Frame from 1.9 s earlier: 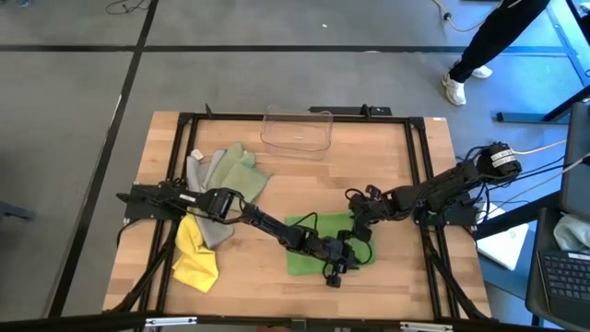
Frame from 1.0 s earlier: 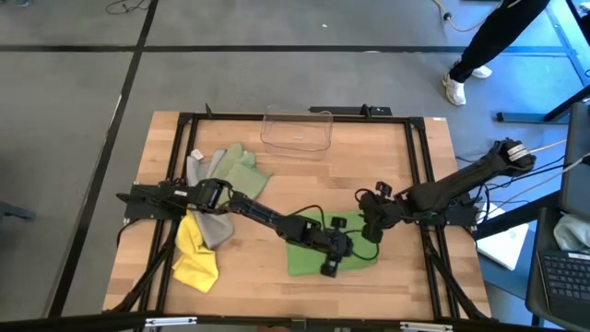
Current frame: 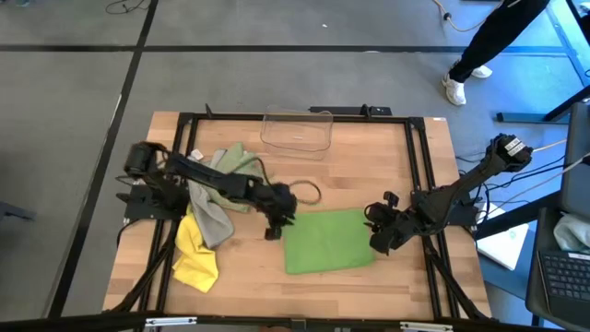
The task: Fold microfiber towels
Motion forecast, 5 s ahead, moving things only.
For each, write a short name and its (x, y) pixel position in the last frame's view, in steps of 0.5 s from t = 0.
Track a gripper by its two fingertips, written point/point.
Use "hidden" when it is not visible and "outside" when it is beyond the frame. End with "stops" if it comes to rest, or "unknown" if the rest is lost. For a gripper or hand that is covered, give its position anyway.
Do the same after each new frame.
bright green microfiber towel: (326, 241) (326, 241) (326, 241) (326, 241) (326, 241) (326, 241) (326, 240) (327, 235) (329, 227) stops
robot's left gripper: (294, 218)/(293, 222) (279, 211)/(280, 218) (285, 208)/(286, 216) (285, 213)/(286, 221) (284, 218)/(285, 226) (288, 214)/(290, 222) (308, 208)/(306, 219) (299, 219)/(298, 231) (296, 225)/(298, 237) (297, 234)/(299, 246) (289, 206)/(292, 219)
robot's right gripper: (364, 224)/(367, 218) (364, 228)/(366, 221) (365, 229)/(366, 222) (367, 233)/(368, 226) (366, 233)/(367, 226) (361, 237)/(362, 230) (359, 235)/(360, 228) (354, 219)/(356, 212) (347, 198)/(349, 191) (335, 204)/(336, 197) (322, 249)/(321, 241)

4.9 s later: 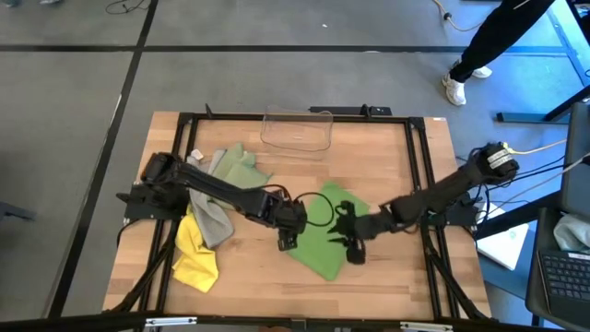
bright green microfiber towel: (328, 230) (333, 233) (337, 237) (346, 240) (354, 243) (354, 243) (339, 242) (326, 237) stops
robot's left gripper: (292, 213)/(294, 226) (282, 197)/(285, 210) (280, 197)/(284, 209) (310, 204)/(312, 217) (338, 217)/(337, 230) (330, 224)/(329, 236) (310, 225)/(308, 237) (302, 217)/(300, 229) (304, 199)/(303, 212) (302, 183)/(303, 192) (303, 182)/(304, 189)
robot's right gripper: (327, 243)/(327, 236) (319, 262)/(319, 254) (342, 277)/(341, 269) (360, 278)/(358, 270) (365, 264)/(365, 256) (377, 238)/(379, 231) (377, 239)/(378, 232) (356, 238)/(357, 231) (352, 211)/(354, 204) (351, 197)/(353, 185) (351, 193)/(353, 183)

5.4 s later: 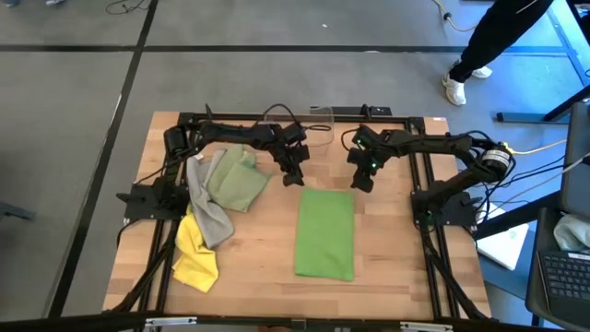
robot's left gripper: (303, 177)/(304, 185) (304, 180)/(305, 189) stops
robot's right gripper: (351, 188)/(354, 179) (350, 197)/(353, 188) (346, 204)/(348, 196) (345, 213)/(345, 204) (341, 206)/(343, 199) (342, 204)/(342, 204) (342, 207)/(342, 206) (337, 199)/(337, 199) (338, 207)/(338, 206) (335, 211)/(335, 211) (336, 214)/(336, 213)

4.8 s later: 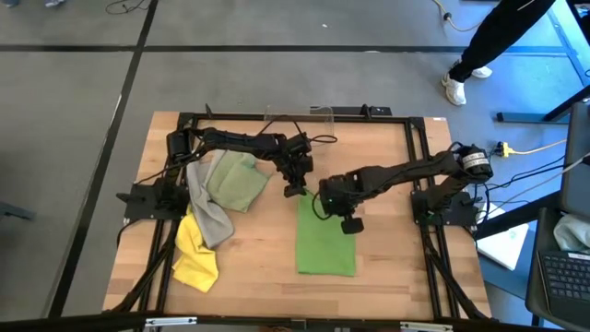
robot's left gripper: (306, 186)/(305, 195) (305, 183)/(305, 192) (305, 184)/(305, 193) (305, 184)/(305, 192) (308, 191)/(306, 200) (307, 202)/(303, 213) (307, 199)/(302, 211) (308, 203)/(303, 215) (310, 200)/(306, 210) (308, 205)/(308, 205) (309, 202)/(309, 202)
robot's right gripper: (336, 213)/(336, 212) (336, 214)/(336, 214) (333, 222)/(332, 221) (336, 229)/(336, 228) (338, 225)/(338, 224) (339, 223)/(339, 222) (339, 221)/(339, 220) (339, 221)/(339, 220) (339, 221)/(339, 220) (340, 218)/(340, 217) (343, 214)/(343, 214)

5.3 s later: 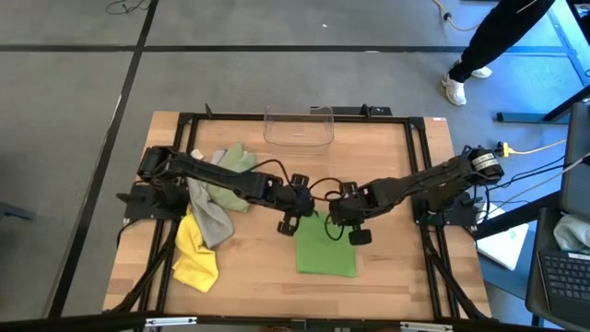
bright green microfiber towel: (325, 243) (326, 245) (326, 250) (327, 252) (327, 255) (327, 257) (327, 260) (327, 262) (326, 264) stops
robot's left gripper: (308, 210)/(308, 210) (306, 222)/(306, 222) (306, 238)/(306, 238) (304, 241)/(304, 241) (303, 249)/(303, 249) (305, 247)/(305, 247) (305, 254)/(305, 254) (300, 266)/(300, 267) (301, 272)/(300, 275) stops
robot's right gripper: (345, 219)/(344, 218) (347, 229)/(347, 228) (345, 246)/(345, 245) (349, 253)/(348, 252) (348, 264)/(348, 263) (348, 256)/(348, 256) (347, 269)/(347, 268) (350, 279)/(348, 273) (351, 280)/(348, 272) (351, 285)/(348, 277) (345, 283)/(341, 273)

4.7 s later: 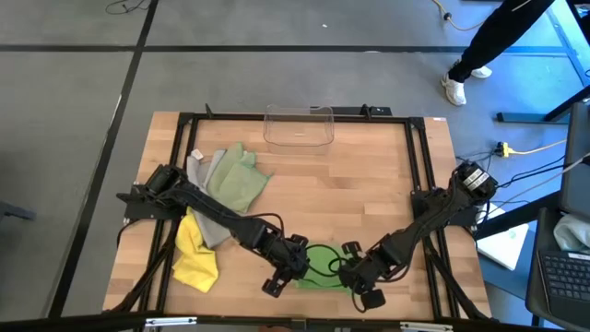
bright green microfiber towel: (325, 267) (323, 267) (323, 267) (325, 267) (325, 267) (325, 267) (325, 267) (326, 267) (329, 267) (336, 267) (338, 268)
robot's left gripper: (300, 275)/(298, 279) (302, 274)/(300, 277) (301, 273)/(299, 277) (306, 260)/(305, 263) (312, 250)/(312, 254) stops
robot's right gripper: (350, 285)/(347, 277) (347, 288)/(342, 273) (353, 290)/(350, 275) (353, 290)/(349, 276) (350, 289)/(347, 275) (349, 289)/(347, 278) (347, 283)/(347, 282) (350, 278)/(349, 278) (355, 279)/(355, 278) (362, 283)/(361, 282) (365, 288)/(362, 278)

